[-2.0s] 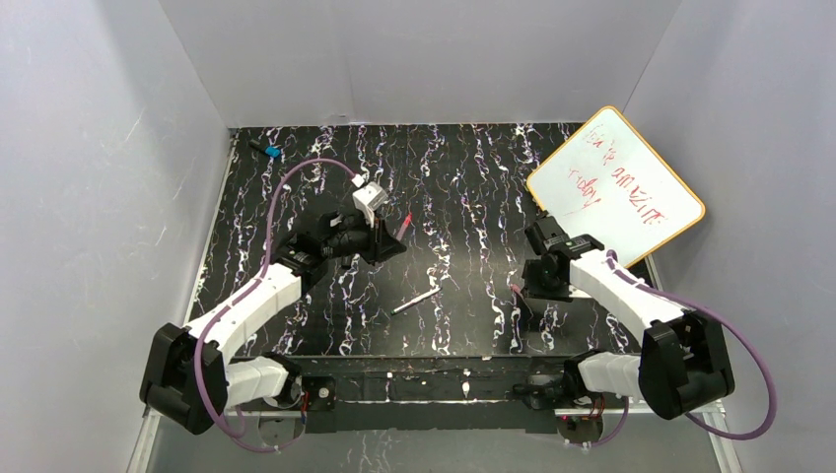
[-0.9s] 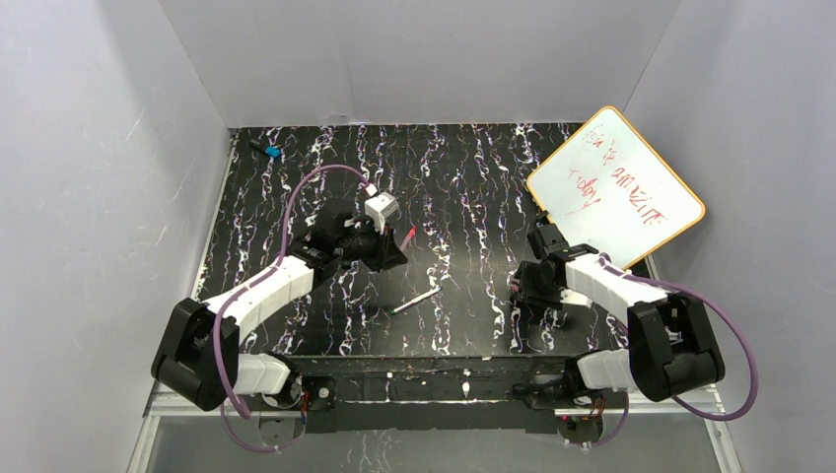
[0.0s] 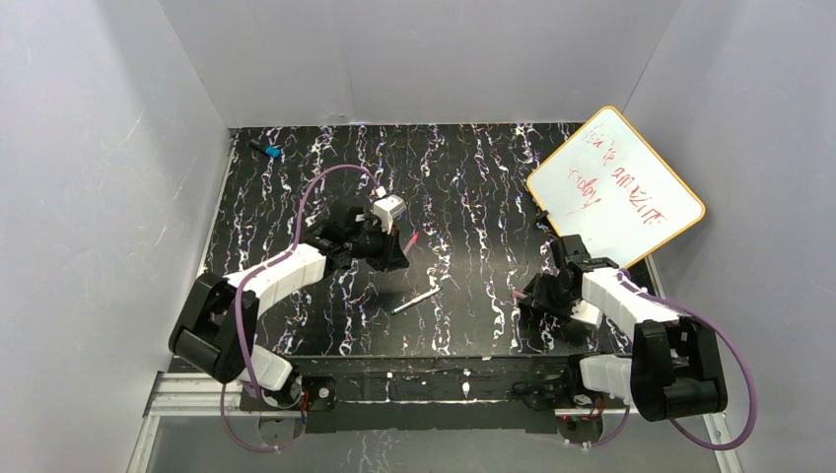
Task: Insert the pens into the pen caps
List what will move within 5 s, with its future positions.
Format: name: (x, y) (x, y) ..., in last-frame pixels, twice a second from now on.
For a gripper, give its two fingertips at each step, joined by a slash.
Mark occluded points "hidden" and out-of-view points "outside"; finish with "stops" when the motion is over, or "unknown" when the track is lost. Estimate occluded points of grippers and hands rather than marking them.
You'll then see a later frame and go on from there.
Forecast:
pink highlighter pen: (409, 246) (409, 247) (408, 246) (412, 244) (414, 241) (414, 238) (413, 236) (411, 234) (408, 234) (401, 231) (395, 228)
translucent pink pen cap: (519, 295) (514, 289) (511, 242) (452, 207) (432, 212) (424, 218) (423, 218) (418, 220) (413, 223) (406, 222) (398, 220)
robot's left gripper: (408, 263)/(409, 264) (408, 264)/(409, 265) (406, 261)/(407, 262) (413, 261)/(414, 262) (417, 256)/(418, 257) (418, 252)/(418, 252) (416, 251)/(416, 252) (413, 248)/(414, 249) (410, 246)/(411, 247) (405, 242)/(406, 243) (398, 237)/(399, 238)
robot's right gripper: (527, 294)/(523, 305) (522, 298)/(521, 301) (517, 236)/(518, 241) (450, 194)/(452, 194) (431, 202)/(433, 201) (426, 206)/(429, 205) (424, 207)/(426, 207) (419, 211)/(421, 210) (412, 213)/(415, 212) (402, 213)/(404, 212) (398, 212)/(400, 211)

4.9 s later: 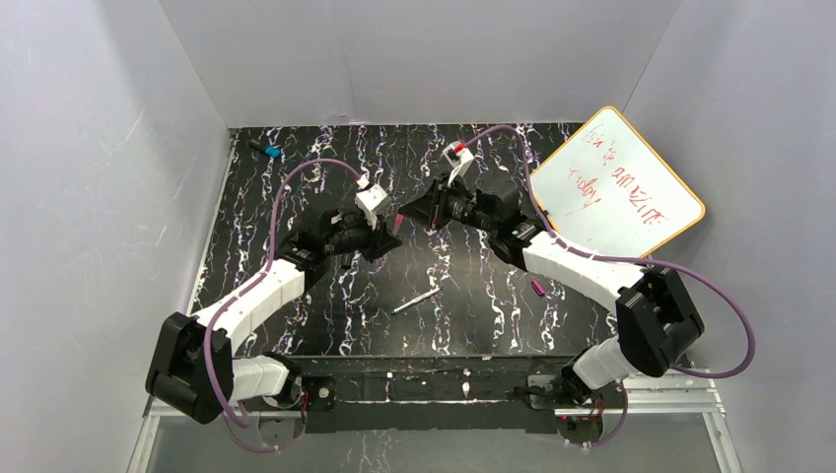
pink highlighter pen: (396, 229) (390, 225) (390, 223) (400, 227) (401, 226) (401, 222) (399, 214) (397, 205) (389, 181) (378, 145) (382, 175)
translucent pink pen cap: (398, 220) (393, 215) (394, 210) (402, 215) (402, 214) (402, 210) (400, 204) (399, 194) (393, 165) (382, 127) (387, 160)
robot's left gripper: (399, 237)/(400, 238) (389, 222)/(390, 223) (399, 239)/(400, 240) (409, 240)/(410, 241) (410, 239)/(411, 241) (410, 230)/(410, 231) (406, 222)/(406, 223) (406, 214)/(407, 215) (394, 196)/(395, 197) (381, 141)/(382, 143) (385, 203)/(386, 204)
robot's right gripper: (399, 212)/(401, 211) (381, 239)/(392, 230) (401, 203)/(412, 196) (393, 206)/(398, 199) (394, 205)/(396, 202) (395, 196)/(397, 194) (393, 192)/(396, 189) (392, 188)/(395, 185) (390, 199)/(392, 197) (390, 303)/(391, 302) (399, 254)/(412, 240)

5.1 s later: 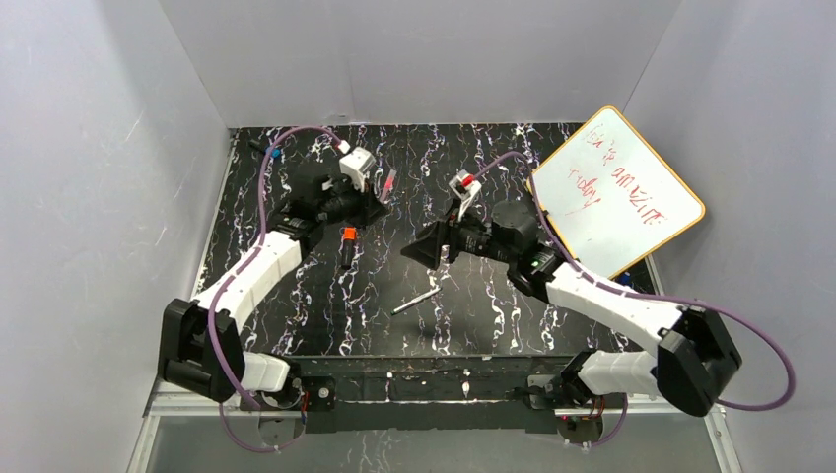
pink highlighter pen: (385, 191) (373, 206) (367, 231) (363, 247) hidden hidden (363, 247) (363, 247) (363, 247) hidden hidden
translucent pink pen cap: (391, 176) hidden hidden hidden hidden hidden (364, 230) (364, 230) (364, 230) hidden hidden
white marker pen: (415, 301) (415, 301) (415, 301) (415, 301) (415, 301) (415, 301) (416, 302) (418, 300) (424, 286) (434, 269) (443, 250)
robot's left gripper: (385, 207)/(386, 207) (373, 234)/(374, 234) (366, 250)/(368, 250) (361, 250)/(367, 250) (403, 266)/(409, 271) (407, 299)/(413, 305) (401, 304)/(407, 312) (405, 305)/(406, 305) (413, 298)/(413, 298) (428, 269)/(428, 269) (436, 260)/(436, 260)
robot's right gripper: (401, 251)/(415, 236) (420, 243)/(441, 228) (429, 243)/(451, 230) (432, 242)/(455, 230) (434, 242)/(457, 230) (437, 246)/(460, 235) (438, 245)/(462, 235) (441, 243)/(465, 234) (455, 233)/(479, 228) (450, 240)/(465, 235) (461, 233)/(473, 231)

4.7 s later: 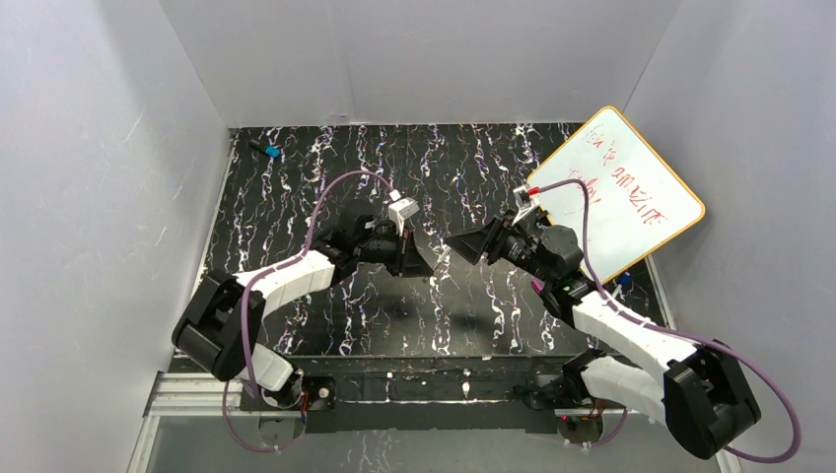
white marker pen: (439, 260) (446, 242) (451, 234) (445, 233) (441, 233) (441, 233) (440, 234) (430, 234) (402, 230) stops
robot's left gripper: (433, 271)/(433, 271) (436, 258)/(436, 258) (439, 252)/(439, 252) (440, 254)/(441, 254) (444, 261)/(447, 264) (449, 265)/(451, 267) (445, 263)/(448, 266) (445, 260)/(445, 260) (426, 254)/(426, 254) (400, 250)/(401, 251) (396, 254)/(397, 254)
robot's right gripper: (446, 238)/(459, 233) (469, 228)/(481, 226) (454, 232)/(465, 232) (449, 225)/(455, 224) (442, 224)/(442, 224) (438, 221)/(438, 221) (438, 223)/(438, 223) (437, 229)/(437, 229) (442, 232)/(457, 235) (513, 239)/(513, 276) (557, 245)/(549, 270)

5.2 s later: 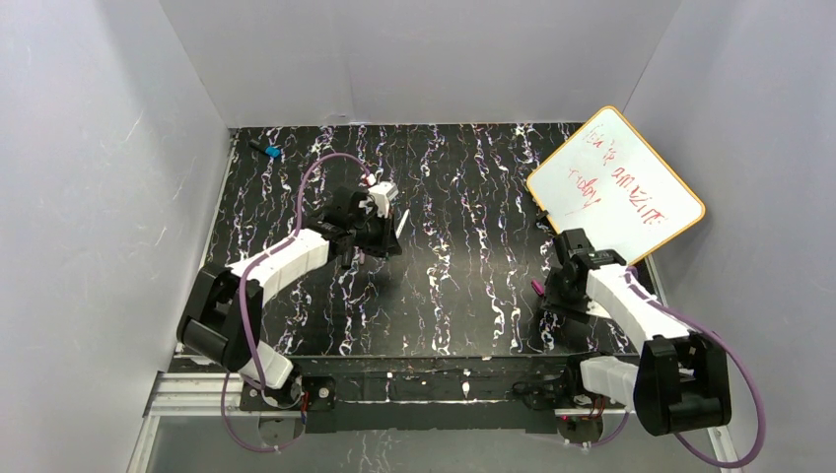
white marker pen: (398, 230) (404, 228) (405, 232) (405, 234) (405, 236) (405, 238) (405, 239) (406, 240) (404, 248) (407, 239) (408, 238)
magenta pen cap: (537, 287) (537, 286) (540, 284) (539, 283) (539, 282) (538, 279) (532, 274) (503, 237) (452, 223) (450, 217) (436, 213)
robot's right gripper: (548, 287)/(542, 307) (541, 259)/(532, 278) (548, 275)/(537, 298) (543, 273)/(534, 294) (550, 274)/(539, 294) (543, 276)/(537, 287) (538, 277)/(535, 282) (487, 216)/(489, 222) (460, 210)/(463, 213) (454, 208)/(458, 211) (438, 204)/(441, 206)

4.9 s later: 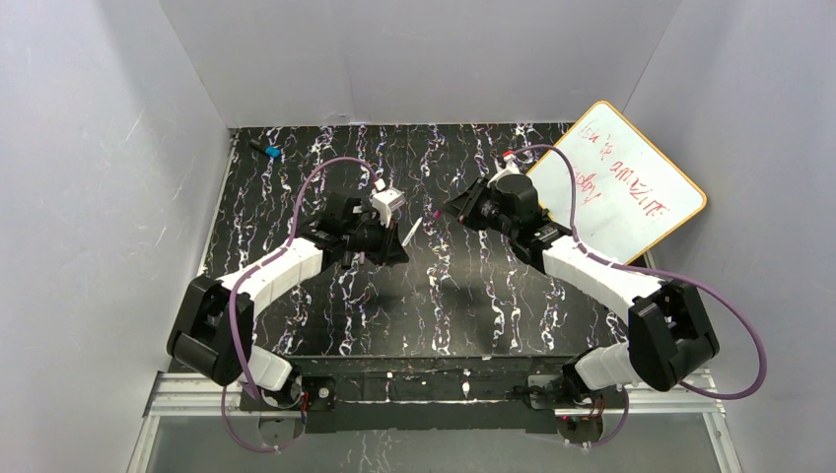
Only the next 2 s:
magenta pen cap: (438, 213) (431, 214) (426, 216) (418, 216) (410, 212)
robot's left gripper: (408, 258)/(409, 258) (409, 258)/(410, 259) (410, 259)/(411, 260) (408, 255)/(409, 255) (404, 235)/(405, 235)
robot's right gripper: (441, 206)/(445, 208) (434, 205)/(437, 207) (428, 209)/(431, 211) (419, 215)/(423, 217) (407, 197)/(411, 198)

